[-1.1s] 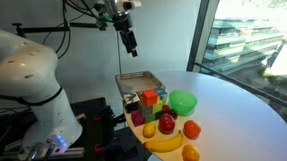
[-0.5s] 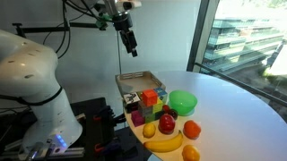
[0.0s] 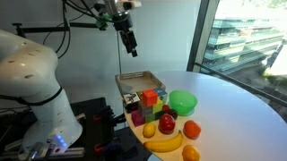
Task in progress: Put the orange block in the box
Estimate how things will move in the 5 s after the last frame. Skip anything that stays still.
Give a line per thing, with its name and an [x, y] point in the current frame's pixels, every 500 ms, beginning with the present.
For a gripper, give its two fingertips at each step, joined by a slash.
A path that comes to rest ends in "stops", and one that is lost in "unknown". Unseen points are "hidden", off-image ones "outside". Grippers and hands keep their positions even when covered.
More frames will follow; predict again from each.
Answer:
gripper: [135, 57]/[130, 54] [131, 61]/[127, 55] [128, 67]/[124, 60] [136, 71]/[130, 62] [142, 83]/[136, 73] [143, 89]/[137, 78] [143, 89]/[137, 79] [149, 90]/[142, 80] [151, 95]/[144, 86] [152, 100]/[144, 90] [151, 100]/[147, 94]

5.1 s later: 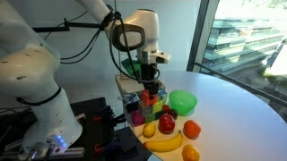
orange block: [149, 98] [147, 92] [145, 86] [143, 85] [142, 85] [140, 84] stops
gripper: [151, 100]/[147, 94] [149, 94]/[144, 89] [146, 87]/[142, 84] [147, 82]/[143, 79] [148, 81]/[145, 78] [150, 82]/[146, 78] [146, 83]/[142, 77] [143, 81]/[138, 75] [138, 74]/[134, 68] [138, 64]/[135, 58] [137, 60]/[134, 54]

